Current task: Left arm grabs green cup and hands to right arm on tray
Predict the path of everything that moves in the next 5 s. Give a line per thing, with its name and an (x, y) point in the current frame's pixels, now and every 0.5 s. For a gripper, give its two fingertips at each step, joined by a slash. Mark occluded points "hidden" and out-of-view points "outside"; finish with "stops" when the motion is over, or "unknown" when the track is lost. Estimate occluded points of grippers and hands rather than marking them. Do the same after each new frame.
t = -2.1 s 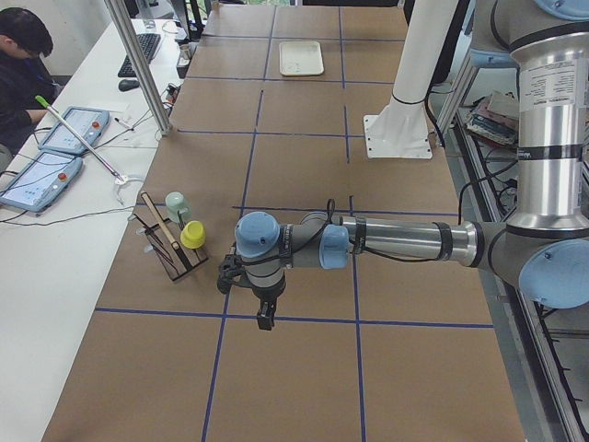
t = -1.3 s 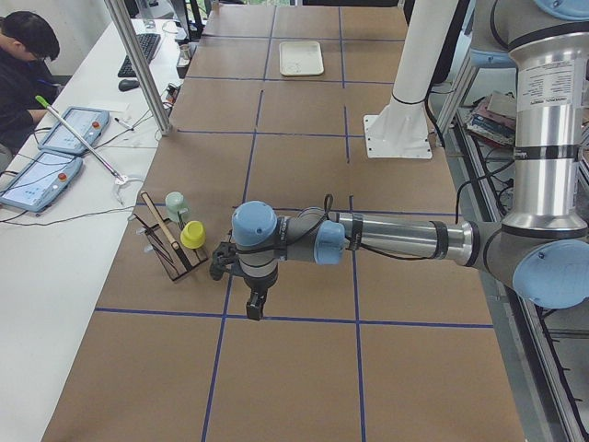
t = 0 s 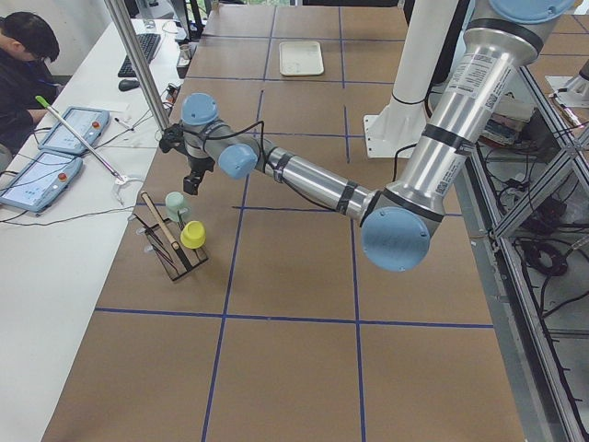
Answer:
pale green cup: (178, 206) (178, 206) (178, 206) (178, 206) (177, 204) (176, 197) (180, 179) (197, 156) (218, 141) (239, 126) (264, 108)
robot's left gripper: (195, 194)/(210, 173) (174, 195)/(188, 176) (165, 206)/(180, 188) (170, 214)/(184, 196) (173, 213)/(183, 200) (169, 204)/(180, 191) (172, 184)/(182, 169) (190, 164)/(197, 148) (212, 156)/(215, 139) (241, 137)/(242, 120) (273, 109)/(272, 92)
robot's right gripper: (311, 5)/outside (311, 5)/outside (311, 5)/outside (311, 6)/outside (311, 6)/outside (311, 5)/outside (311, 5)/outside (308, 5)/outside (299, 8)/(298, 4) (295, 17)/(294, 18) (299, 27)/(298, 34)

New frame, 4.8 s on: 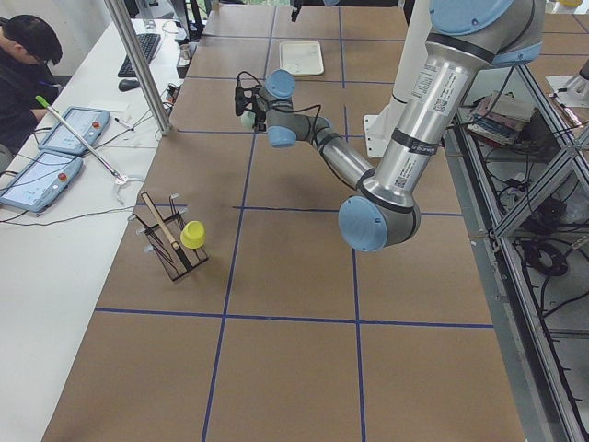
pale green cup: (250, 119) (277, 96) (305, 74) (315, 65) (321, 61) stops
robot's left gripper: (258, 123)/(258, 106) (287, 99)/(286, 82) (312, 83)/(311, 66) (325, 75)/(323, 58) (329, 70)/(328, 53) (331, 70)/(330, 54) (332, 70)/(331, 54) (333, 70)/(331, 53) (334, 68)/(331, 50) (327, 72)/(323, 49) (312, 83)/(309, 60)
robot's right gripper: (295, 22)/(294, 26) (306, 26)/(304, 37) (319, 30)/(316, 46) (332, 36)/(329, 57) (335, 38)/(332, 60) (335, 40)/(331, 62) (333, 42)/(330, 63) (331, 50)/(330, 59) (330, 55)/(330, 56) stops

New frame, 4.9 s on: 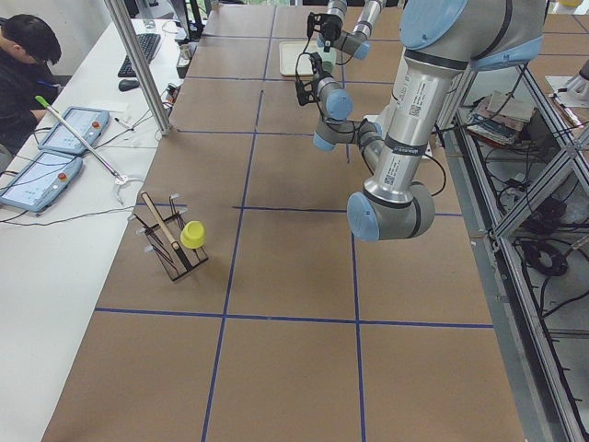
pale green cup: (326, 60) (322, 66) (307, 65) (295, 60) (295, 44) (295, 28) (295, 19) (295, 22) (296, 34) (298, 51) (299, 51)
robot's left gripper: (314, 81)/(311, 58) (292, 89)/(288, 65) (265, 118)/(261, 94) (263, 141)/(263, 121) (270, 164)/(277, 148) (260, 221)/(272, 200) (274, 296)/(283, 265) (305, 319)/(311, 286) stops
robot's right gripper: (330, 56)/(330, 57) (326, 61)/(326, 62) (306, 68)/(306, 69) (293, 67)/(293, 67) (295, 49)/(295, 49) (296, 29)/(296, 28) (297, 25)/(297, 25) (295, 29)/(295, 29) (297, 37)/(297, 37) (299, 45)/(299, 44) (299, 48)/(297, 41)

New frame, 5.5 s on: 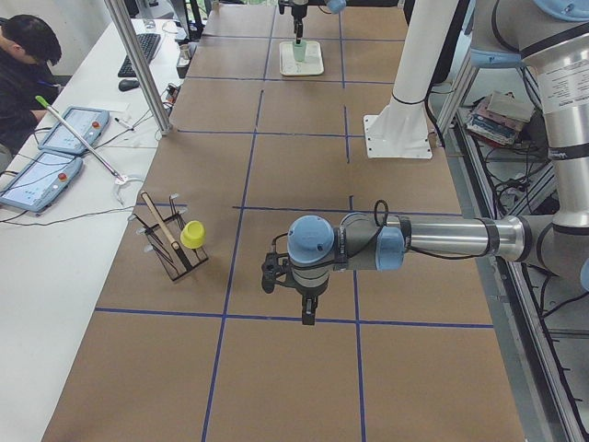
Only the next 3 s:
robot's right gripper: (298, 42)/(296, 33) (304, 23)/(299, 14) (310, 4)/outside stops

